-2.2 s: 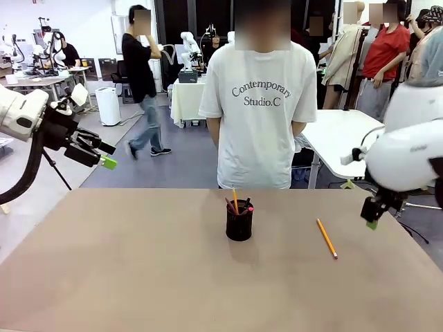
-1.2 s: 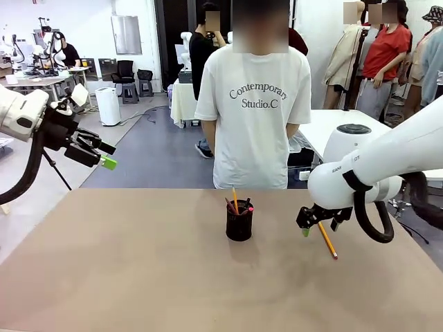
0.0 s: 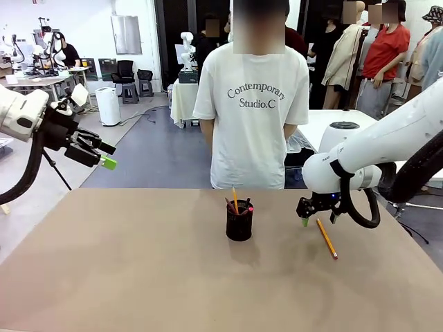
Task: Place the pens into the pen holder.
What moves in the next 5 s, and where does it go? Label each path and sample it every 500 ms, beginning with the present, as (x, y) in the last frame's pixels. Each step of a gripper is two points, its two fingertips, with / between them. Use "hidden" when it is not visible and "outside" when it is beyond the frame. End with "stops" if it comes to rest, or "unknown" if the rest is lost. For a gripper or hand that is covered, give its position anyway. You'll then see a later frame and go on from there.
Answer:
yellow pencil: (327, 239) (327, 239) (327, 239) (327, 239) (327, 239) (325, 235) (316, 217) (307, 192) (307, 186) (303, 185) (288, 179)
robot's right gripper: (332, 223)/(305, 225) (337, 224)/(309, 224) (338, 228)/(311, 227) (330, 227)/(312, 226) (322, 227)/(318, 227) (322, 227)/(319, 227) (307, 203)/(305, 202) (296, 176)/(295, 175) (300, 168)/(299, 168) (299, 170)/(299, 169) (280, 158)/(280, 157)

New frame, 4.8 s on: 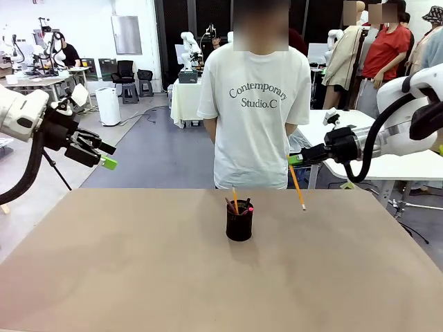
yellow pencil: (296, 181) (278, 175) (260, 167) (249, 169) (243, 176) (240, 187) (242, 198) (243, 206) stops
robot's right gripper: (288, 163)/(288, 162) (272, 155)/(272, 154) (258, 148)/(259, 147) (247, 149)/(247, 149) (239, 156)/(239, 157) (238, 171)/(238, 171) (239, 188)/(239, 189) (240, 192)/(241, 193) (240, 192)/(241, 193) (246, 185)/(248, 193) (255, 184)/(259, 196)

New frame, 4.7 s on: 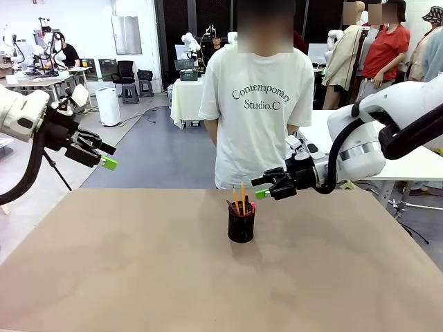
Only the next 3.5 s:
robot's right gripper: (250, 184)/(254, 195) (254, 184)/(258, 196) (255, 184)/(259, 196) (278, 172)/(283, 183) (304, 151)/(308, 161) (322, 132)/(323, 141) (331, 123)/(331, 132) (331, 123)/(332, 132)

